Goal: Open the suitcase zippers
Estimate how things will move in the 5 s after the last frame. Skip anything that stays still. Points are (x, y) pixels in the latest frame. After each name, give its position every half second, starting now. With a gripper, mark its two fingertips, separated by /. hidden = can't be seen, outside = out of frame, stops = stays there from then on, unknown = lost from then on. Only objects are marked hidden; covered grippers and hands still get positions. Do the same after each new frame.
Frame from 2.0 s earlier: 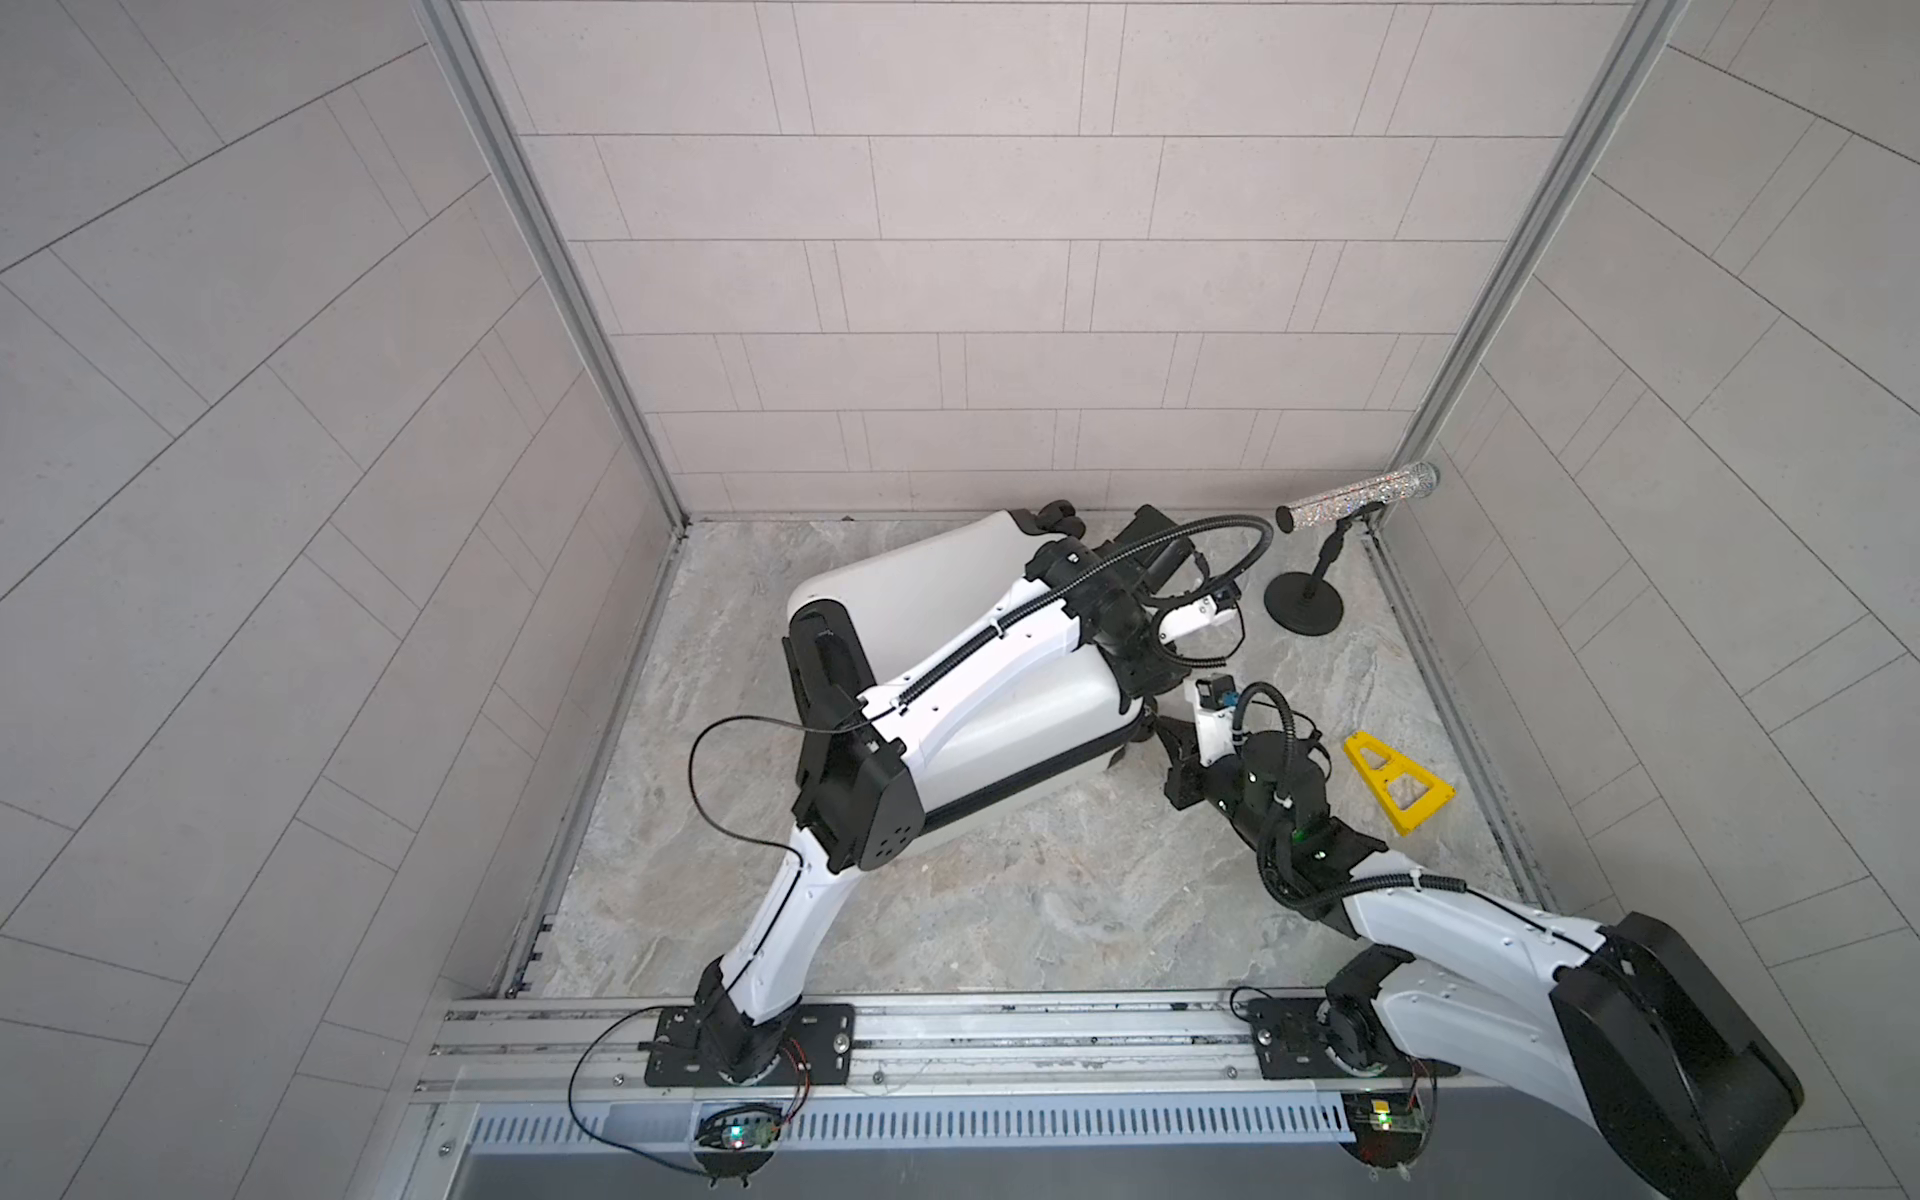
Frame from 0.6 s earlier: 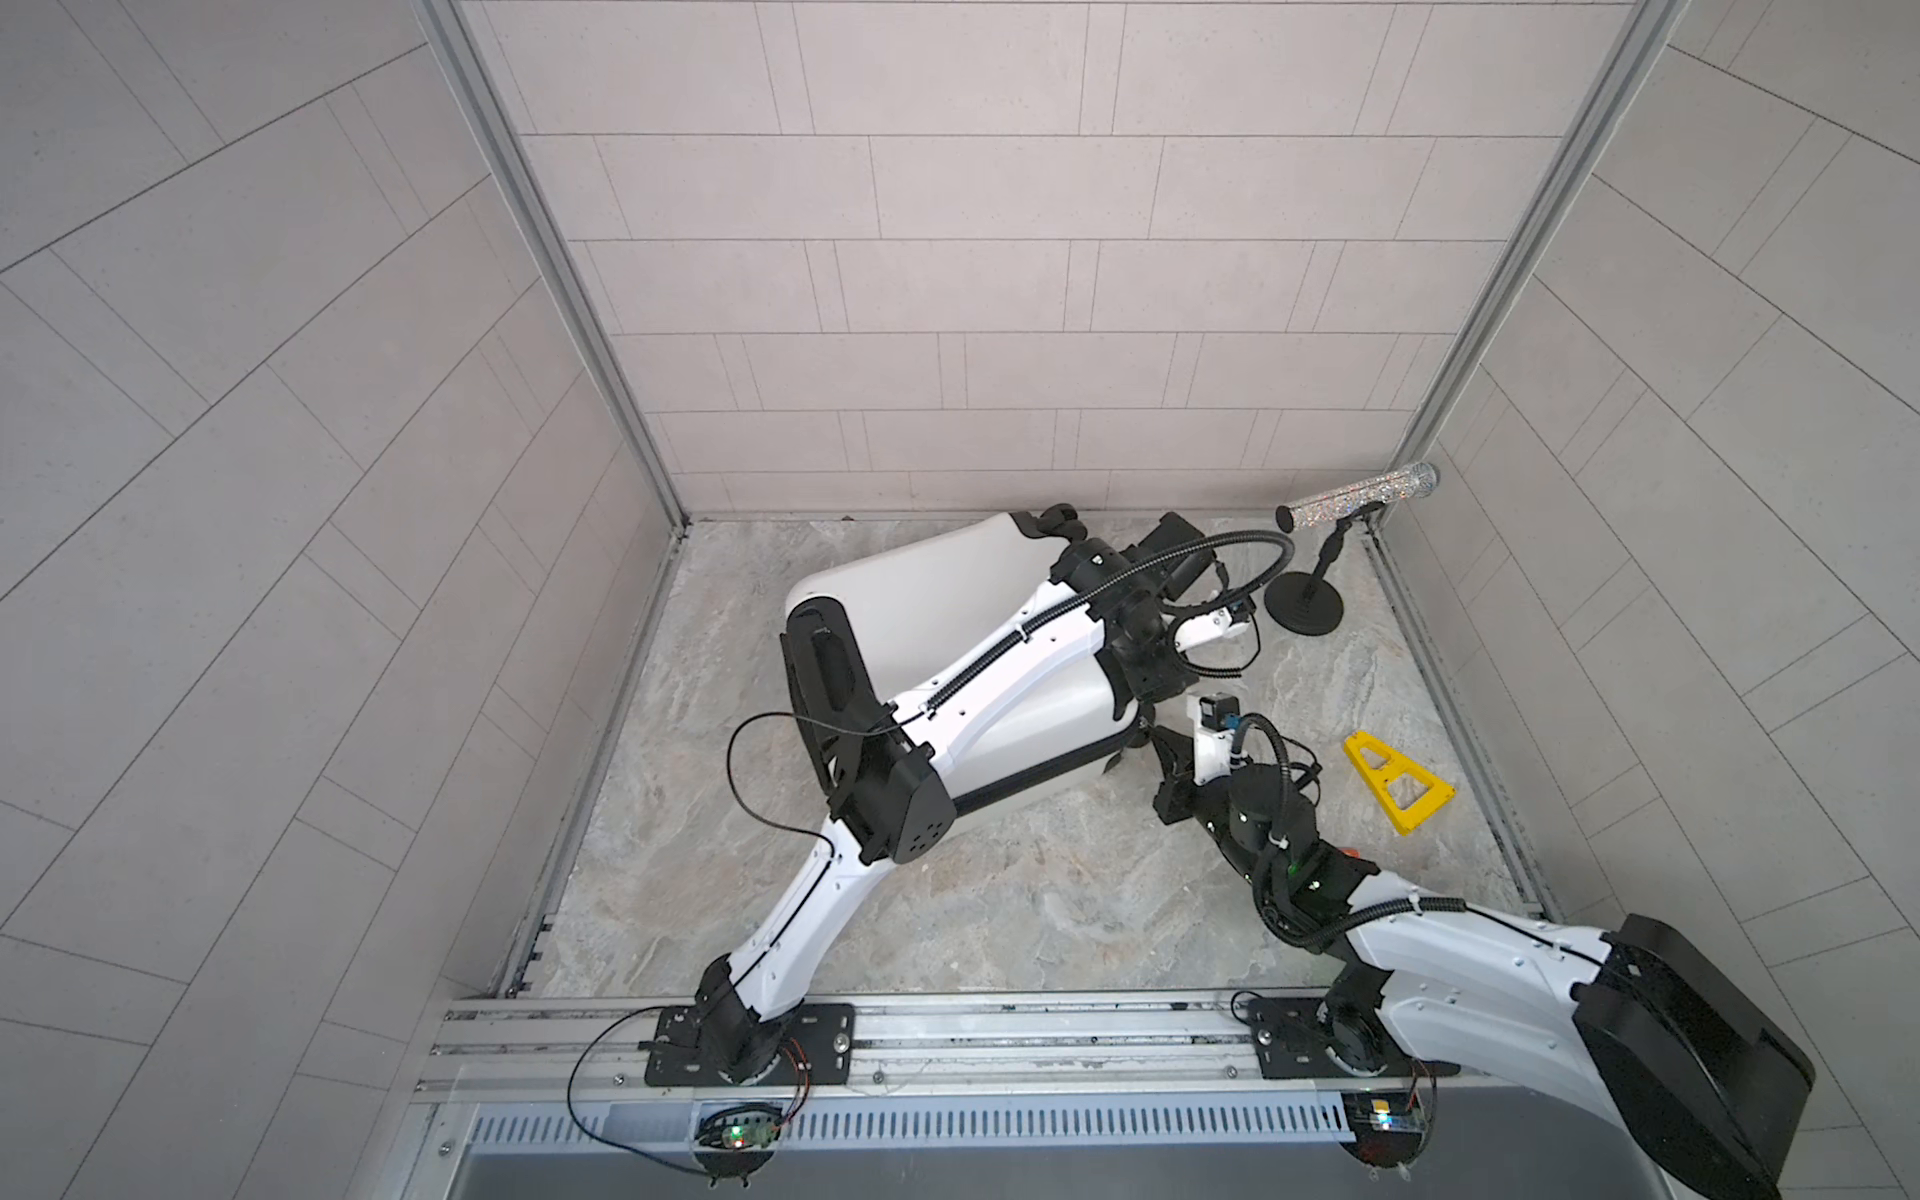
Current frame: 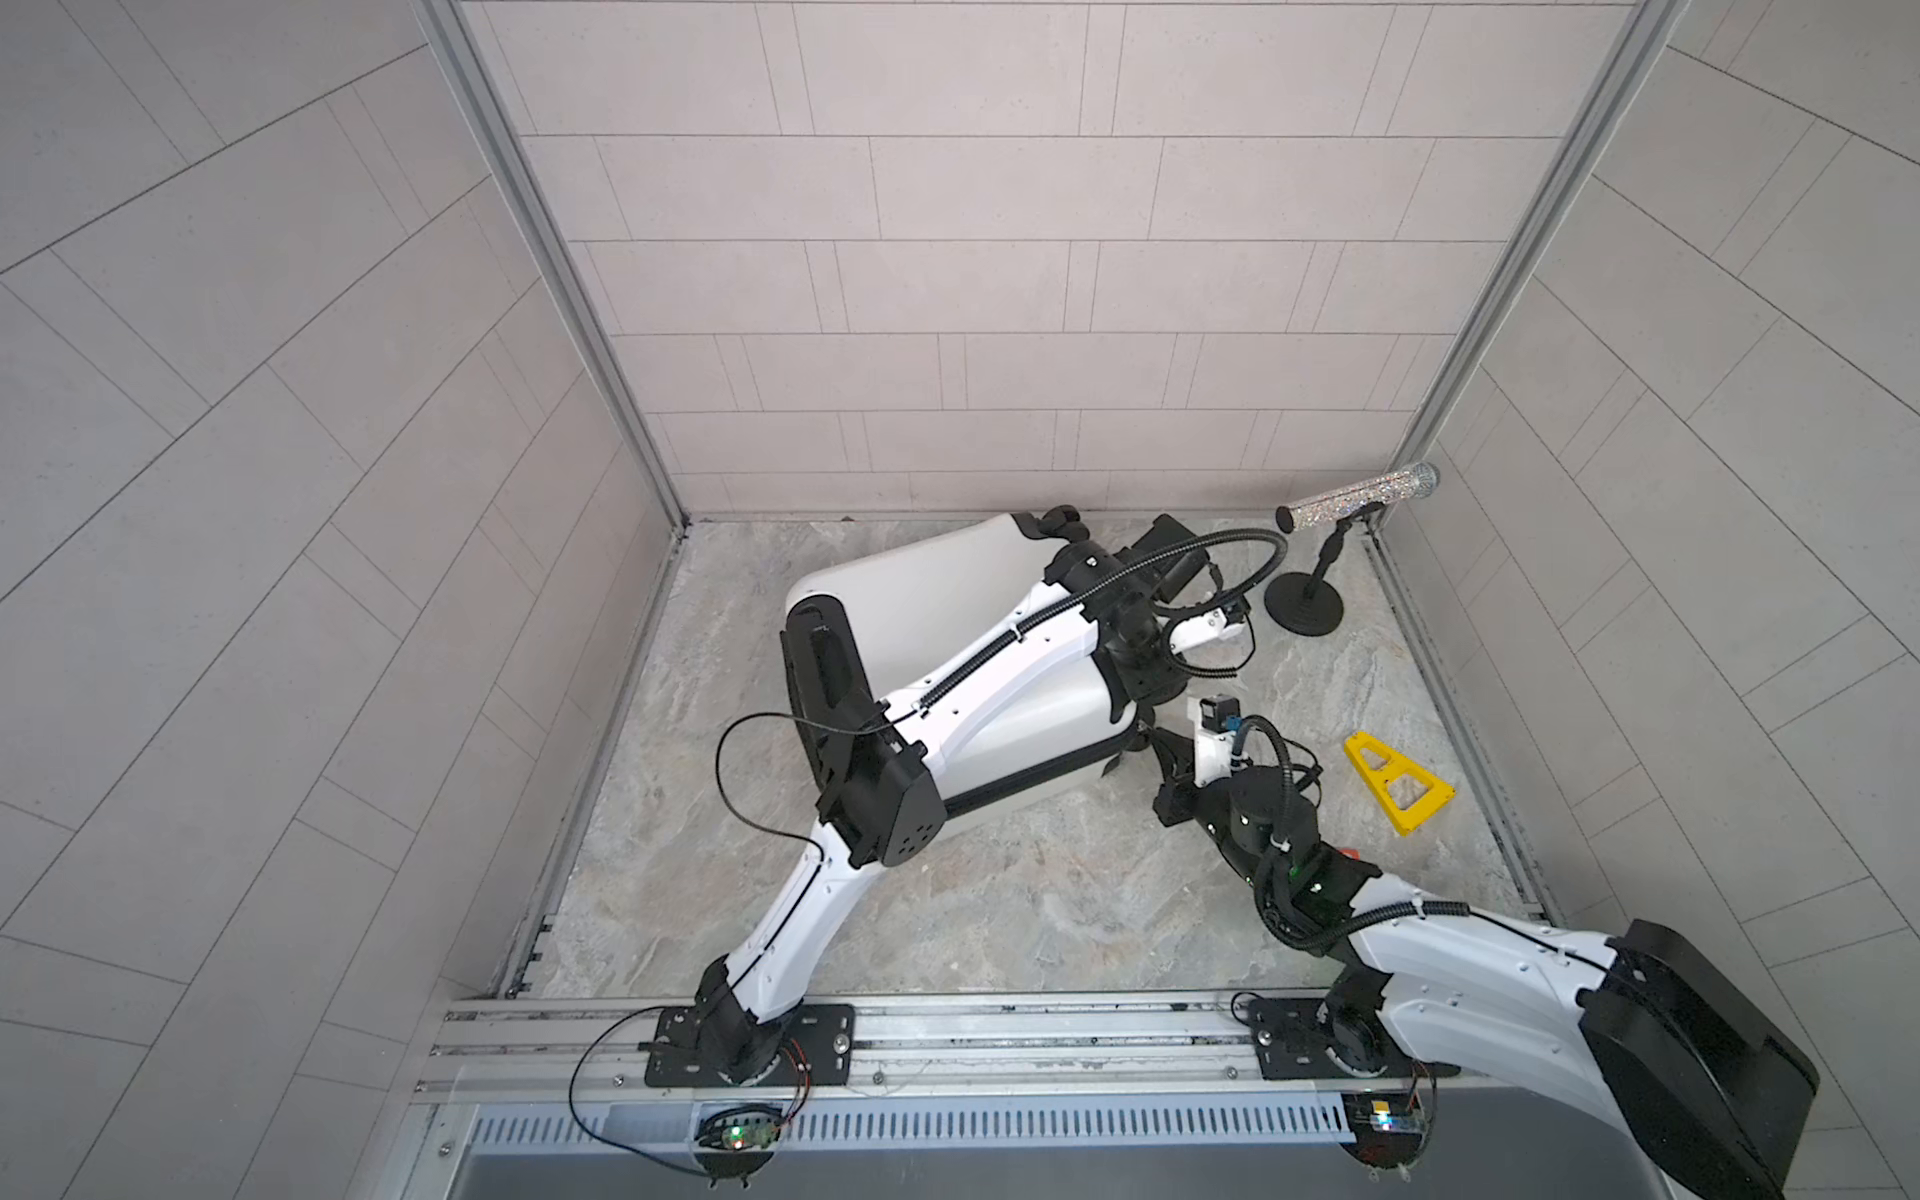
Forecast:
white hard-shell suitcase: (984, 666) (972, 669) (957, 674) (942, 678) (927, 687) (924, 696) (920, 696) (918, 696) (918, 696) (911, 698) (943, 665)
left gripper: (1131, 720)/(1152, 711) (1119, 729)/(1143, 720) (1103, 736)/(1128, 728) (1087, 743)/(1113, 736) (1077, 756)/(1101, 750) (1074, 771)/(1098, 765) (1074, 780)/(1098, 774) (1063, 757)/(1091, 741) (988, 697)/(1021, 657) (974, 689)/(1007, 644) (920, 709)/(970, 655)
right gripper: (1146, 735)/(1155, 726) (1140, 738)/(1149, 729) (1133, 721)/(1142, 712) (1126, 703)/(1135, 694) (1119, 669)/(1128, 660) (1122, 636)/(1131, 627) (1143, 666)/(1157, 635) (1144, 694)/(1170, 650) (1111, 790)/(1128, 745) (1073, 802)/(1087, 759) (1070, 678)/(1085, 634)

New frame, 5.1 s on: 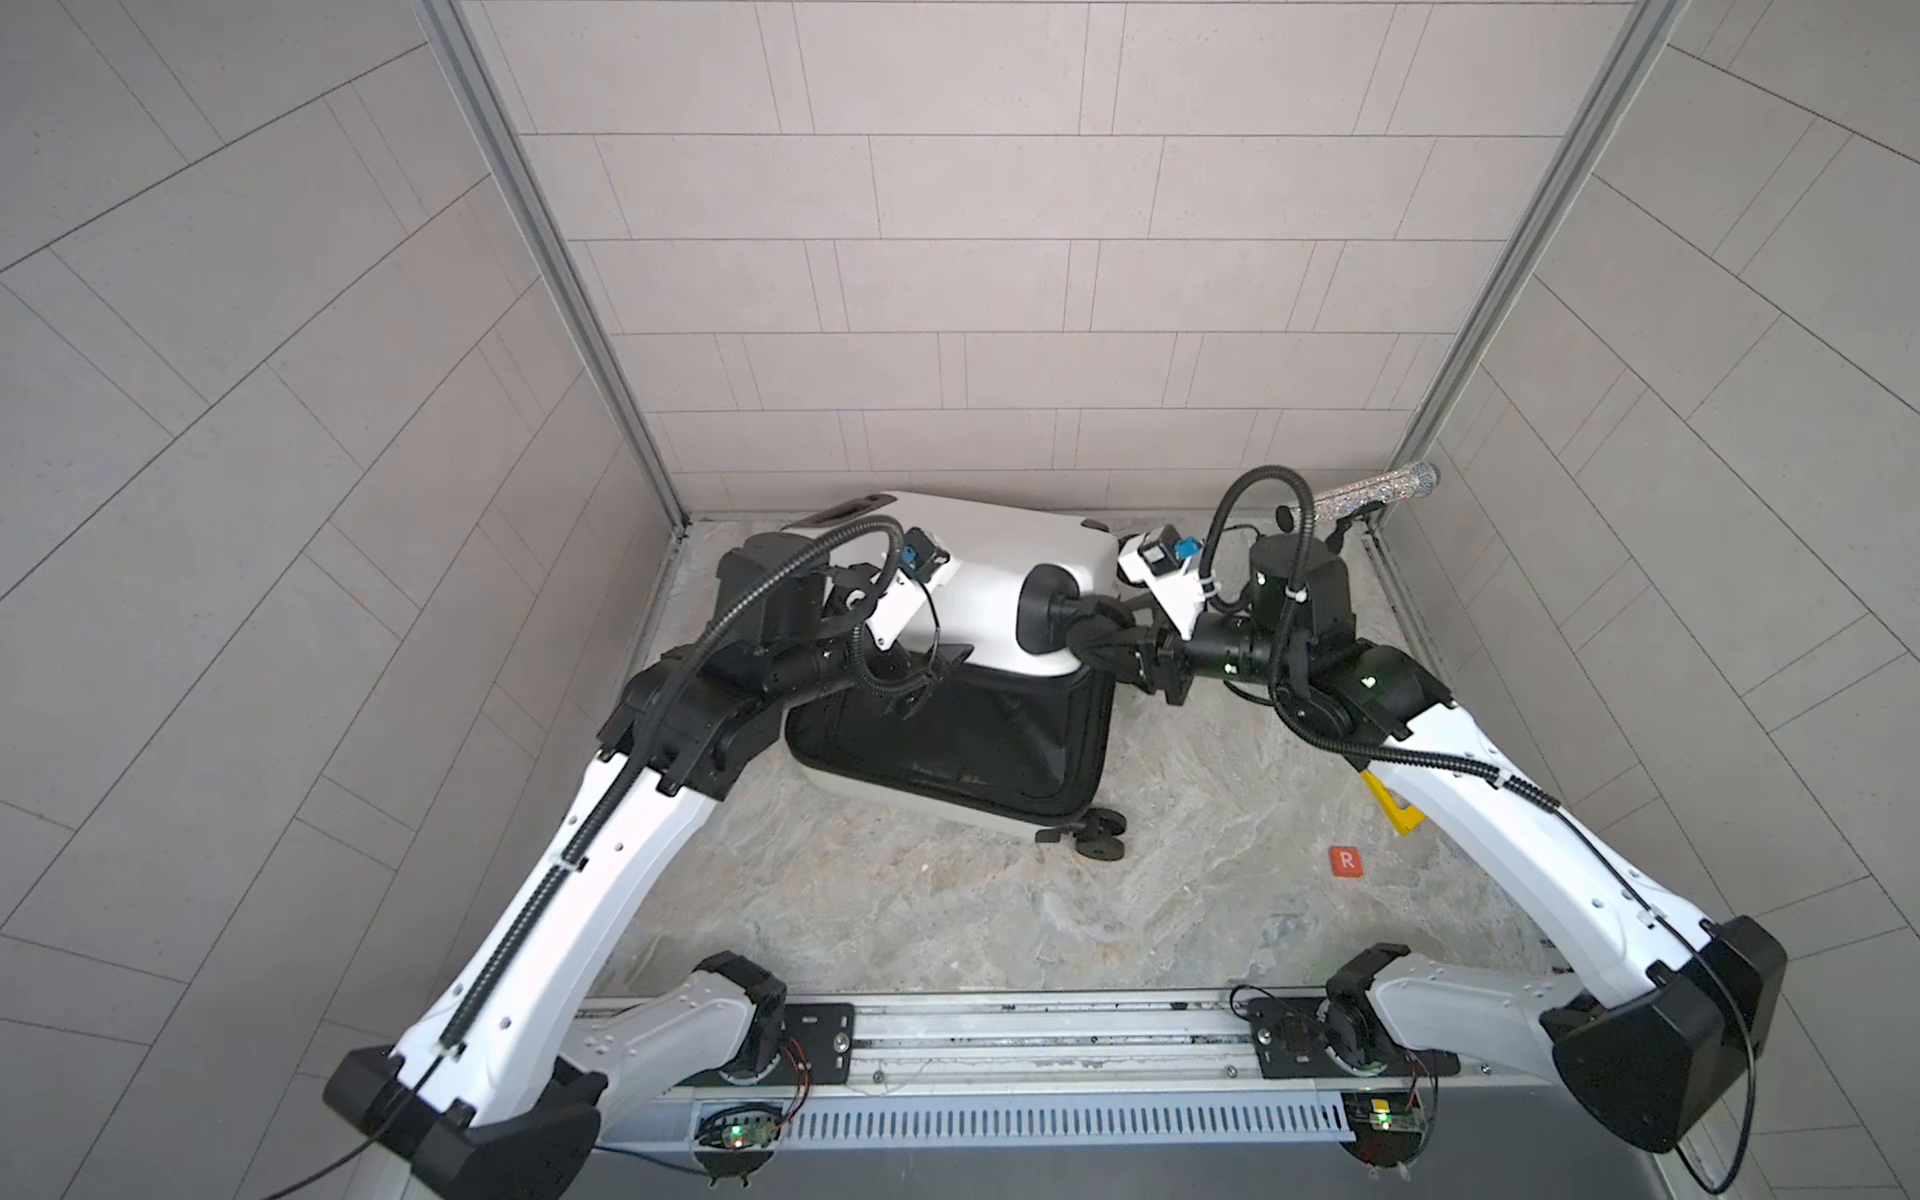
white hard-shell suitcase: (951, 657) (969, 627) (967, 623) (969, 618) (987, 606) (996, 636) (999, 657) (996, 670) (993, 684) stops
left gripper: (906, 714)/(960, 657) (894, 816)/(930, 789) (922, 825)/(954, 802) (933, 825)/(963, 804) (945, 858)/(975, 837) (978, 933)/(1005, 909) (1008, 978)/(1032, 951) (1025, 993)/(1047, 966) (1041, 1008)/(1062, 981) (1052, 1012)/(1073, 985) (1064, 1015)/(1085, 988)
right gripper: (1071, 648)/(1086, 603) (1083, 564)/(1098, 525) (1085, 553)/(1100, 514) (1092, 537)/(1107, 498) (1134, 471)/(1155, 435) (1128, 429)/(1146, 393) (1125, 420)/(1146, 384) (1107, 441)/(1127, 405) (1089, 462)/(1107, 426) (1090, 471)/(1110, 436) (1091, 479)/(1112, 446)

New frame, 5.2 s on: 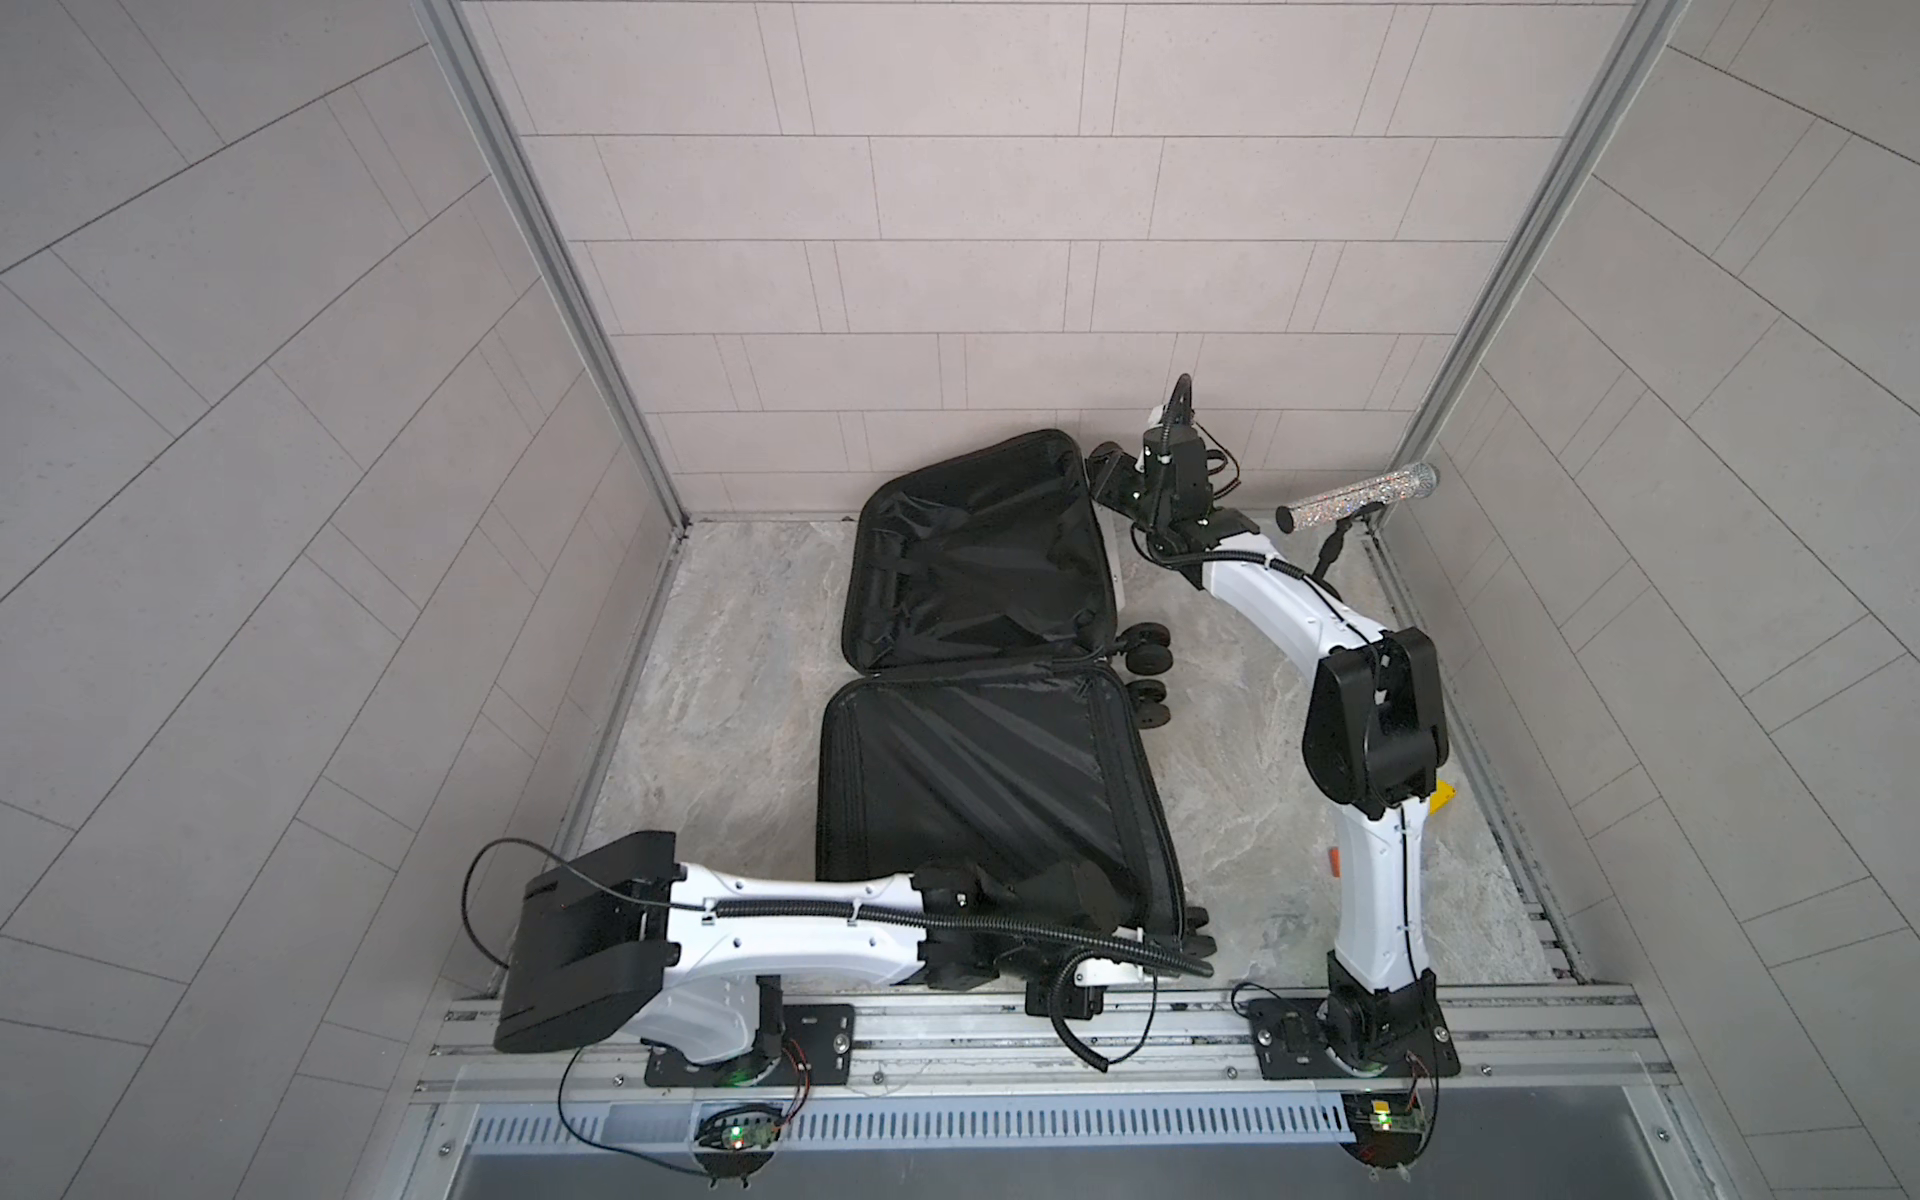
white hard-shell suitcase: (993, 693) (993, 693) (996, 696) (997, 697) (998, 698) (1005, 702) (1017, 708) (1013, 701) (1006, 687) (1022, 696) (1053, 719)
left gripper: (1068, 1017)/(1089, 990) (1068, 1014)/(1089, 987) (1068, 1014)/(1089, 987) (1068, 1014)/(1089, 987) (1068, 1014)/(1089, 987) (1071, 1011)/(1092, 984) (1072, 985)/(1096, 958) (1046, 941)/(1078, 895) (1009, 877)/(1052, 797) (941, 755)/(957, 703) (884, 682)/(878, 634)
right gripper: (1092, 483)/(1113, 450) (1095, 489)/(1116, 453) (1101, 492)/(1122, 459) (1111, 501)/(1131, 468) (1121, 509)/(1139, 476) (1134, 525)/(1152, 492) (1166, 577)/(1173, 534) (1174, 651)/(1178, 602) (1158, 768)/(1159, 718) (1177, 811)/(1178, 756) (1215, 803)/(1218, 746)

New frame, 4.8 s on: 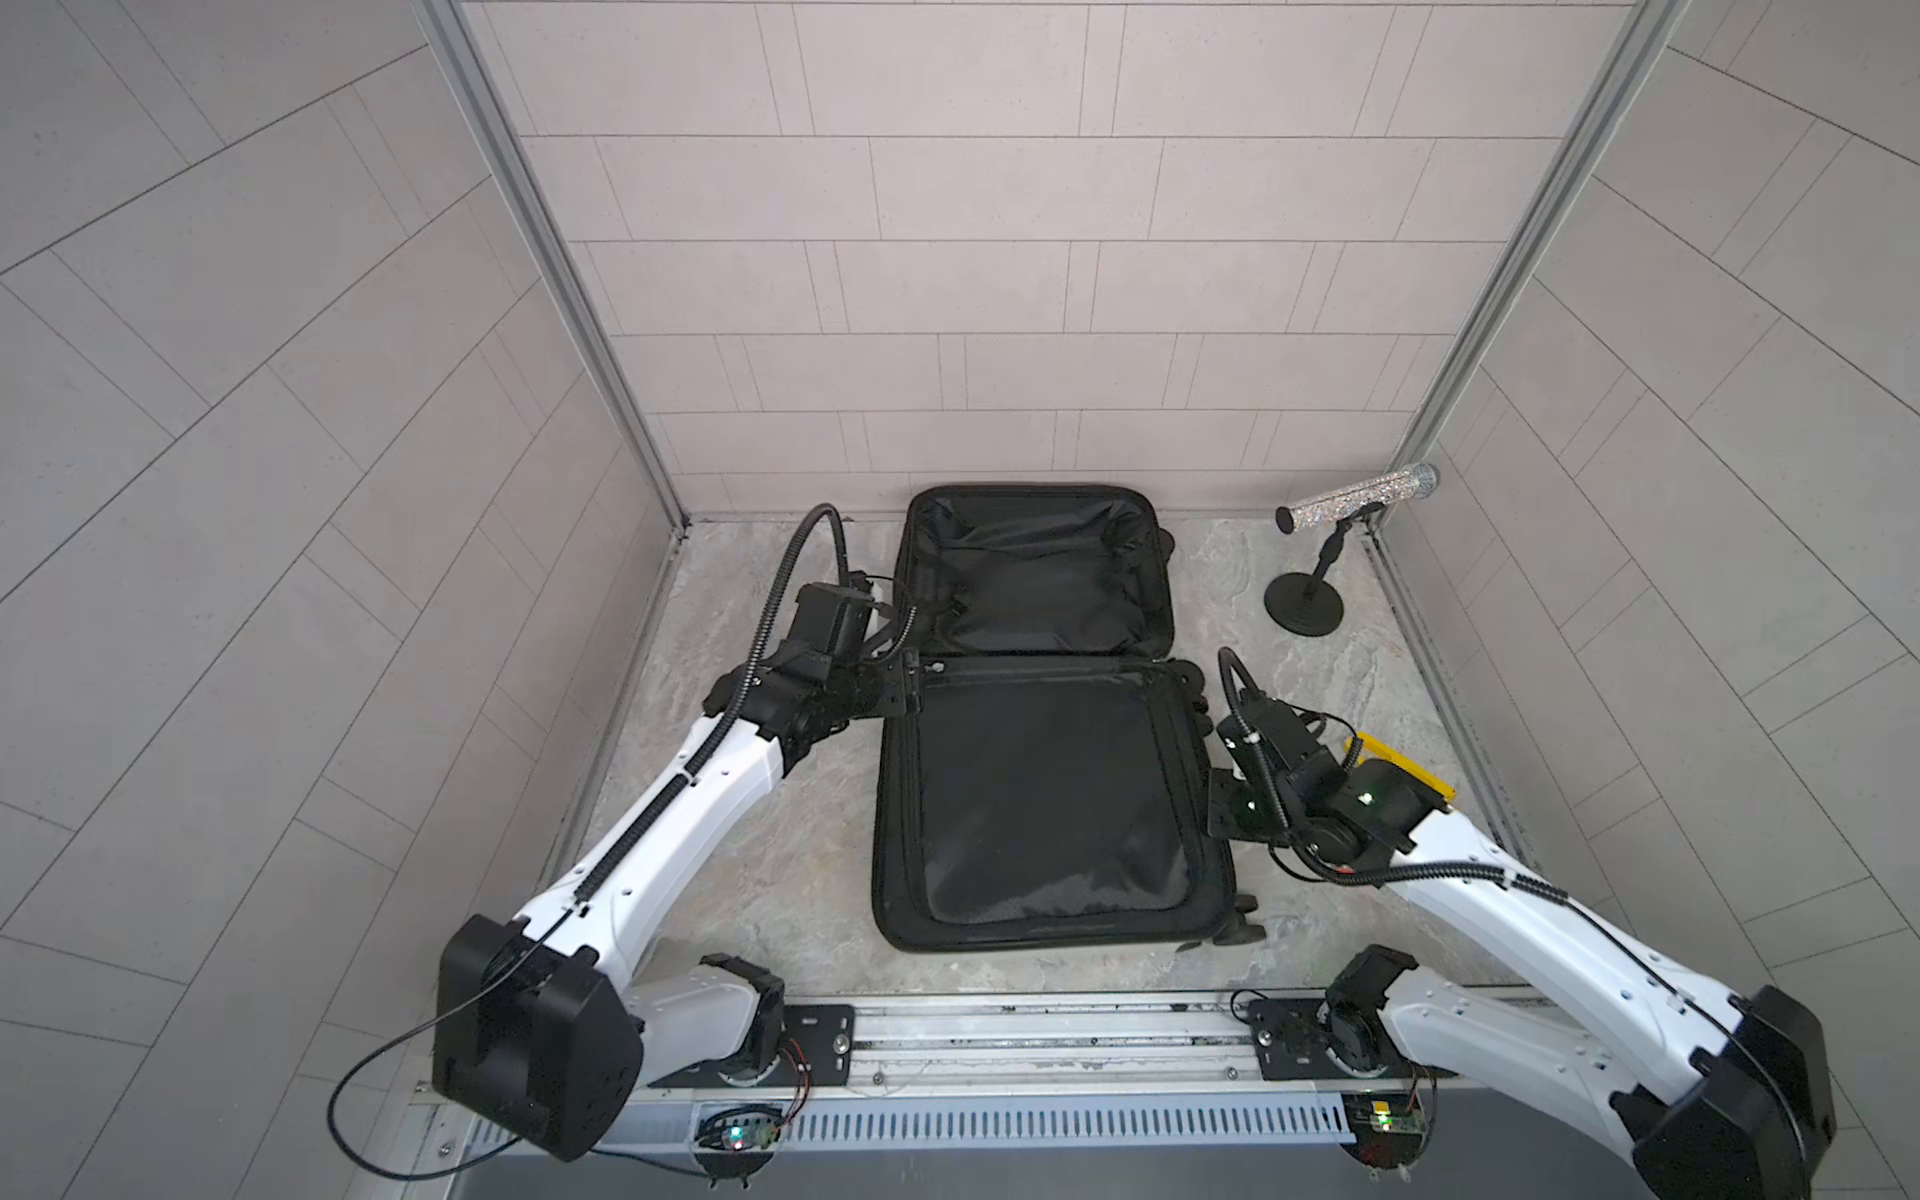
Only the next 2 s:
left gripper: (909, 708)/(912, 663) (846, 642)/(828, 591) (808, 714)/(813, 662) (756, 714)/(825, 671) (714, 714)/(834, 678)
right gripper: (1209, 831)/(1212, 774) (1224, 762)/(1227, 705) (1271, 735)/(1280, 687) (1247, 735)/(1254, 687) (1229, 728)/(1235, 680)

